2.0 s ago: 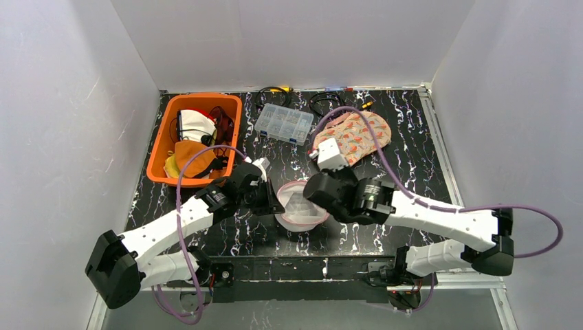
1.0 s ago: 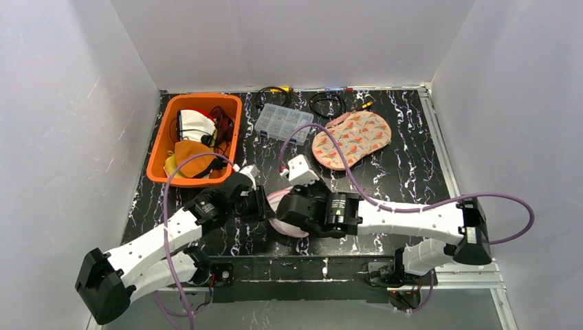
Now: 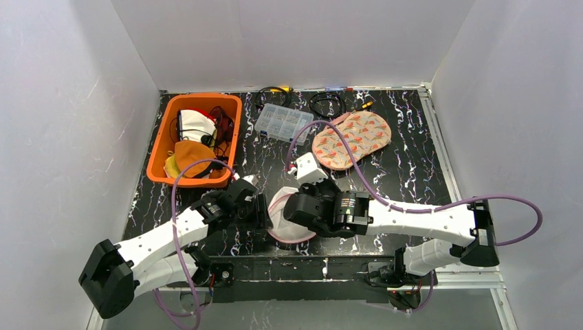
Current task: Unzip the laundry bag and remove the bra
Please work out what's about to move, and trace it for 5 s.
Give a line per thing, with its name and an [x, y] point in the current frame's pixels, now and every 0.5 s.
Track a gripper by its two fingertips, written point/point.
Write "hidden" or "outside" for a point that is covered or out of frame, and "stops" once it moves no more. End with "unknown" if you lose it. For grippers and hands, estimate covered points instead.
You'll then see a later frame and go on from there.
round white mesh laundry bag with pink trim: [292, 215] [295, 207] [304, 185] [302, 196] [300, 207] [295, 212] [290, 215] [285, 217] [284, 219] [286, 216] [293, 208]
robot's left gripper: [259, 227]/[272, 225] [270, 215]/[271, 215] [288, 204]/[289, 203] [286, 210]/[287, 210] [282, 215]/[283, 215] [278, 216]/[279, 216] [265, 218]/[266, 218] [257, 226]/[259, 226] stops
robot's right gripper: [327, 178]/[327, 178] [338, 169]/[338, 169] [341, 156]/[341, 156] [321, 174]/[321, 174] [304, 191]/[304, 191] [287, 217]/[302, 201] [298, 204]/[311, 196] [293, 220]/[304, 214] [289, 222]/[300, 218] [295, 220]/[295, 220] [310, 202]/[310, 202]

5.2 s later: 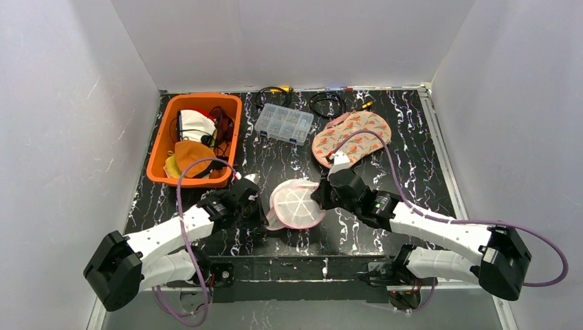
round white mesh laundry bag with pink trim: [296, 204] [294, 203] [294, 206] [295, 206] [293, 206] [298, 210] [302, 214] [302, 219] [303, 220] stops
robot's left gripper: [267, 224]/[268, 223] [271, 222]/[274, 222] [256, 220]/[272, 217] [281, 212]/[289, 212] [282, 212]/[285, 211] [283, 208]/[286, 208] [277, 208]/[285, 207] [270, 216]/[281, 214] [265, 224]/[276, 222] [272, 235]/[281, 233] [284, 225]/[290, 224]
robot's right gripper: [313, 194]/[313, 194] [309, 191]/[310, 191] [300, 190]/[321, 188] [308, 206]/[324, 204] [304, 197]/[318, 196] [299, 195]/[306, 194] [311, 206]/[311, 206] [308, 211]/[322, 216] [319, 201]/[340, 200] [313, 204]/[329, 202] [320, 213]/[336, 212]

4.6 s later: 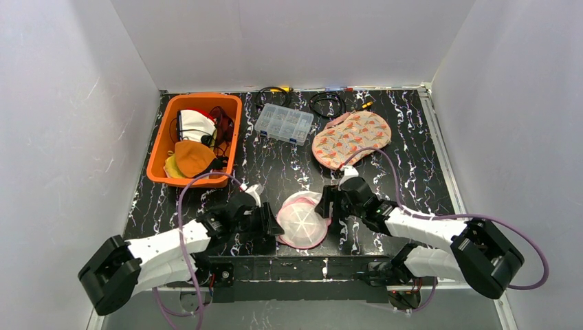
round white mesh laundry bag with pink trim: [303, 221] [308, 220] [313, 219] [316, 219] [316, 219] [315, 215] [308, 195] [306, 202] [299, 197] [297, 202] [298, 212]
robot's left gripper: [275, 233]/[283, 232] [287, 222]/[293, 221] [286, 213]/[297, 212] [276, 216]/[289, 215] [273, 222]/[285, 220] [273, 223]/[285, 221] [260, 212]/[272, 210] [240, 203]/[253, 202] [237, 207]/[250, 205] [242, 212]/[255, 209] [252, 210]/[266, 209]
robot's right gripper: [316, 208]/[332, 206] [321, 213]/[337, 214] [328, 215]/[348, 216] [330, 202]/[348, 201] [330, 210]/[345, 205] [335, 214]/[337, 213] [316, 190]/[316, 190] [311, 184]/[311, 184] [300, 180]/[300, 180] [314, 203]/[314, 203] [320, 208]/[328, 208]

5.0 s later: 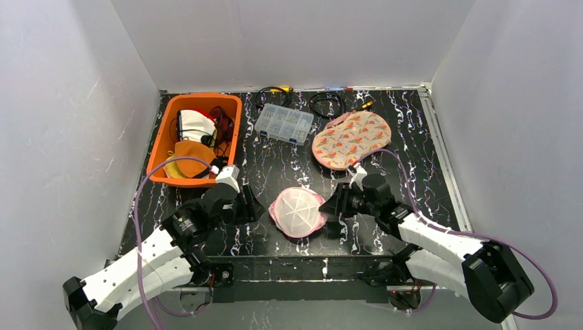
round white mesh laundry bag with pink trim: [298, 212] [300, 213] [303, 214] [304, 215] [303, 213] [304, 212] [299, 214] [288, 217] [278, 220] [244, 221] [231, 221]
robot's left gripper: [252, 210]/[265, 209] [267, 207]/[278, 206] [287, 209]/[292, 208] [287, 210]/[291, 210] [277, 208]/[289, 207] [261, 212]/[284, 213] [267, 212]/[286, 214] [276, 213]/[281, 213] [252, 218]/[254, 218] [218, 231]/[219, 230] [207, 235]/[209, 233]
robot's right gripper: [319, 207]/[327, 208] [324, 190]/[333, 188] [304, 212]/[308, 211] [309, 217]/[313, 216] [310, 213]/[323, 208] [321, 214]/[335, 209] [325, 216]/[338, 211] [326, 217]/[338, 212] [326, 218]/[338, 213] [321, 219]/[333, 214] [321, 217]/[333, 213]

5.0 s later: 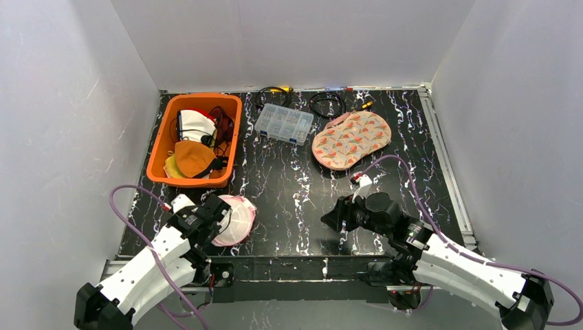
round white mesh laundry bag with pink trim: [230, 221] [227, 221] [224, 221] [223, 221] [218, 221] [194, 228] [192, 228] [190, 228] stops
peach patterned oval laundry bag: [352, 139] [352, 139] [352, 139] [352, 139] [352, 139] [352, 139] [352, 139] [352, 139] [349, 144] [342, 159] [335, 173]
robot's left gripper: [207, 235]/[209, 233] [198, 232]/[213, 217] [262, 203]/[274, 202] [270, 214]/[271, 215] [250, 215]/[251, 215] [227, 223]/[229, 222] [241, 208]/[259, 205] [277, 198]/[302, 202] [269, 200]/[291, 200] [261, 208]/[282, 206] [261, 212]/[281, 209]
robot's right gripper: [321, 217]/[333, 213] [323, 218]/[335, 213] [323, 220]/[335, 214] [324, 219]/[336, 214] [324, 219]/[336, 214] [324, 220]/[336, 215] [325, 217]/[343, 210] [343, 171]/[366, 177] [351, 155]/[364, 170] [348, 159]/[350, 164] [334, 190]/[335, 191]

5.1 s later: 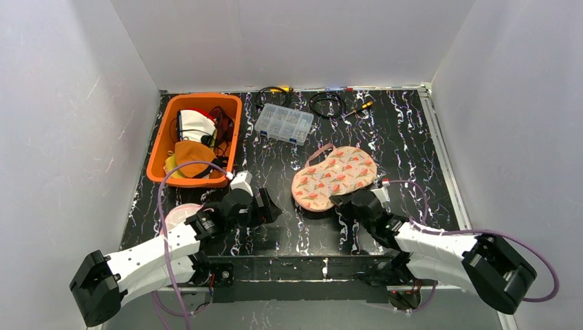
peach patterned oval laundry bag: [333, 178] [328, 181] [322, 185] [322, 185] [316, 185] [305, 186] [304, 186] [304, 186] [303, 187] [295, 187] [294, 187]
robot's left gripper: [261, 214]/[281, 210] [261, 219]/[280, 215] [261, 224]/[282, 221] [266, 224]/[285, 222] [264, 226]/[282, 223] [264, 225]/[282, 221] [265, 223]/[283, 218] [267, 231]/[283, 226] stops
robot's right gripper: [332, 197]/[333, 198] [314, 200]/[326, 215] [331, 163]/[354, 169] [360, 176]/[378, 188] [353, 185]/[362, 192] [333, 203]/[343, 208] [344, 186]/[363, 193] [340, 191]/[357, 196] [336, 204]/[342, 208] [327, 201]/[342, 207] [318, 203]/[329, 208]

